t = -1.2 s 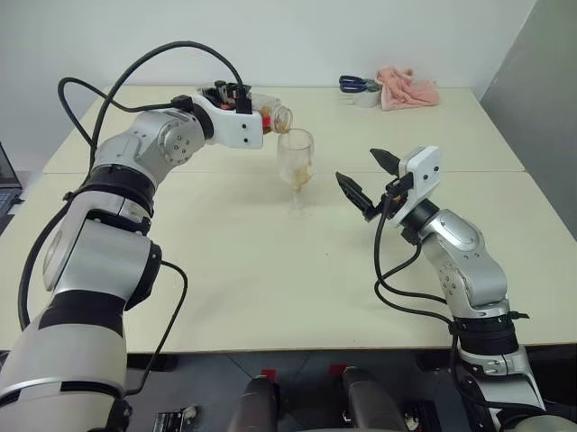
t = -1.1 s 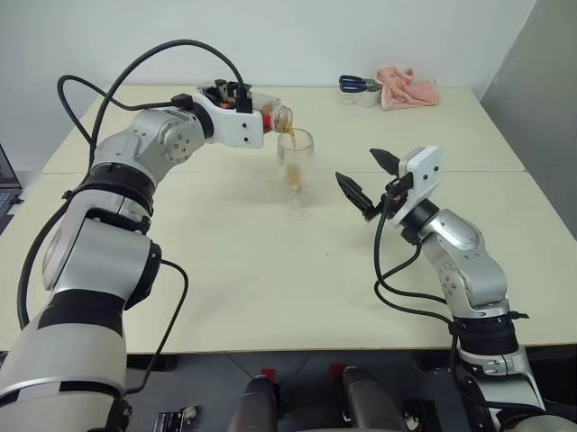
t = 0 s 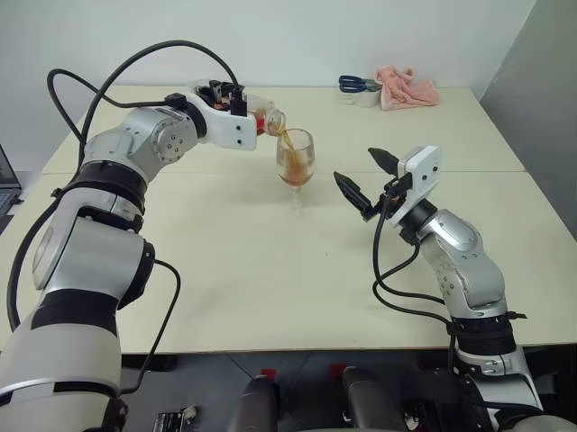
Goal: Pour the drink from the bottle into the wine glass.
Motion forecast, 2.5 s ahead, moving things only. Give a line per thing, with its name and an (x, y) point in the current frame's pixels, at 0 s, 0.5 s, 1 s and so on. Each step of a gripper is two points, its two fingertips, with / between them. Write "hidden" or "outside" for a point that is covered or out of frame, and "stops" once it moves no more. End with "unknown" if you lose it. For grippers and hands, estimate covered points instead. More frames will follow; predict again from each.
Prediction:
clear plastic drink bottle: (236, 106) (236, 106) (239, 102) (231, 120) (213, 152) (196, 185)
left gripper: (232, 87)/(228, 114) (232, 87)/(227, 114) (231, 82)/(230, 111) (219, 102)/(228, 125) (199, 139)/(220, 151) (180, 177)/(212, 177)
right gripper: (334, 172)/(368, 149) (334, 172)/(368, 149) (335, 172)/(369, 149) (331, 187)/(362, 161) (325, 213)/(351, 181) (318, 239)/(339, 202)

